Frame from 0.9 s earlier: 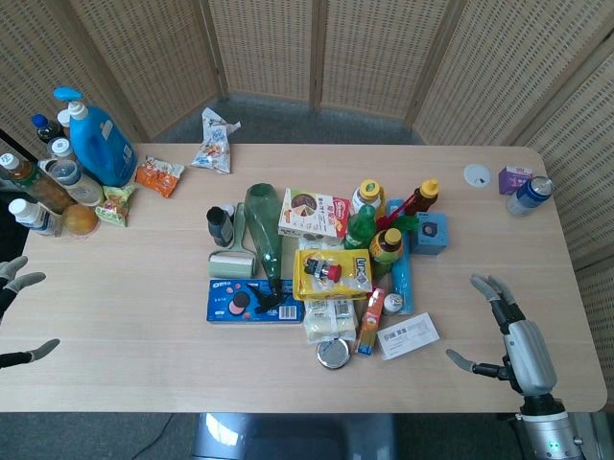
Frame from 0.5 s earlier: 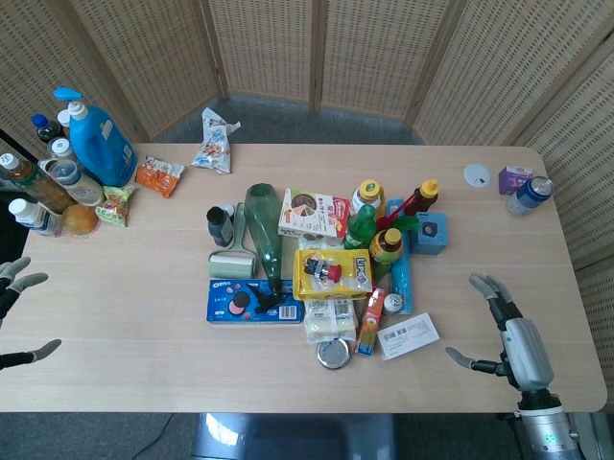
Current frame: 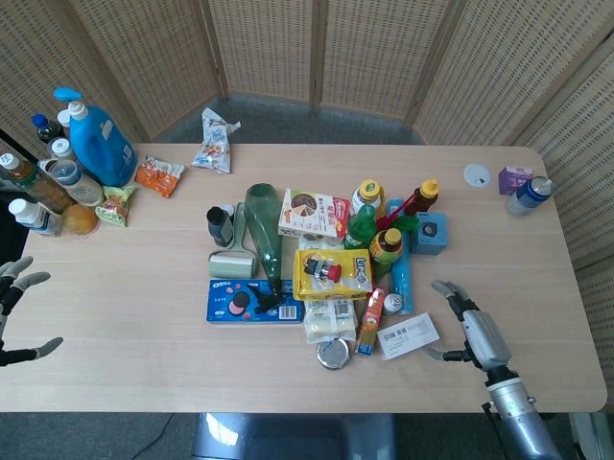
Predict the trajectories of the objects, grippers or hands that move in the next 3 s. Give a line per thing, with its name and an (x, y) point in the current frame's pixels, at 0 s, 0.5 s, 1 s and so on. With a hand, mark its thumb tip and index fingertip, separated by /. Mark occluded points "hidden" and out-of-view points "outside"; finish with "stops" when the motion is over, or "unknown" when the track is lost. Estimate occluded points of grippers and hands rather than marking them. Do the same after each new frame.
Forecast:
small white bottle: (391, 305) (391, 305) (391, 305) (391, 305) (400, 310) (414, 307) (426, 300)
right robot hand: (423, 347)/(432, 284) (401, 337)/(411, 278) (389, 333)/(399, 277) (381, 328)/(388, 281) (389, 320)/(400, 294) (402, 311)/(415, 297) (414, 305)/(428, 290)

